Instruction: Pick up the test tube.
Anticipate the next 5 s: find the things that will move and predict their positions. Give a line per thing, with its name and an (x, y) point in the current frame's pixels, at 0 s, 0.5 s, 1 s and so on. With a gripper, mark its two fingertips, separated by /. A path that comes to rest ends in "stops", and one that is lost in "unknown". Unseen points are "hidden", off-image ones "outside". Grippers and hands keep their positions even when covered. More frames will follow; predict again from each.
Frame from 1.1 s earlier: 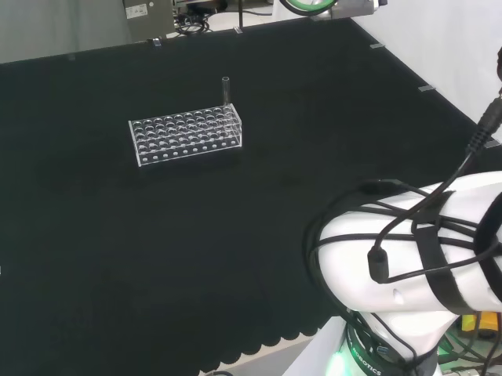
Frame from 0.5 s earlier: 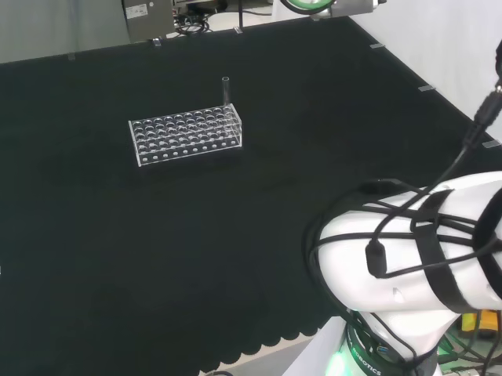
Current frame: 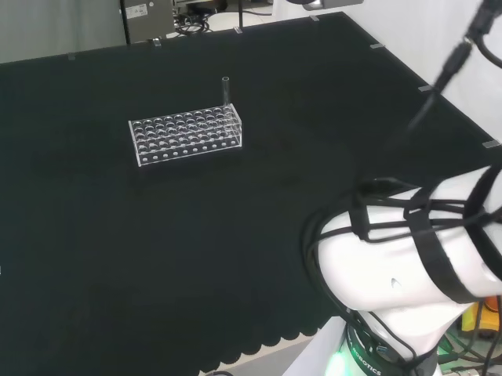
robot gripper: outside (239, 16)/(260, 12) (237, 24)/(258, 21) (235, 44)/(256, 42) (232, 64)/(252, 62) (227, 77)/(247, 75) (222, 86)/(242, 85) (221, 92)/(240, 89) (218, 100)/(237, 97) (217, 103)/(234, 100) (213, 103)/(230, 100)

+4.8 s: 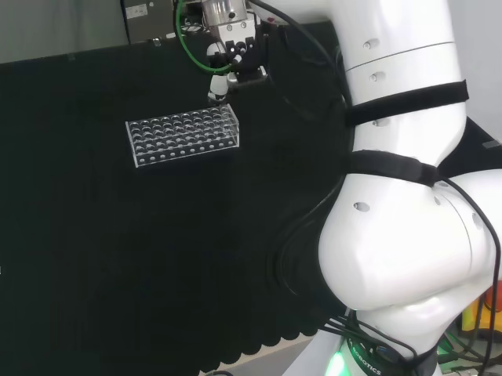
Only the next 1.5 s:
clear glass test tube: (224, 106) (221, 107) (225, 87) (228, 71)
robot gripper: (213, 103)/(231, 100) (213, 103)/(228, 100) (216, 85)/(232, 82) (219, 70)/(235, 68)

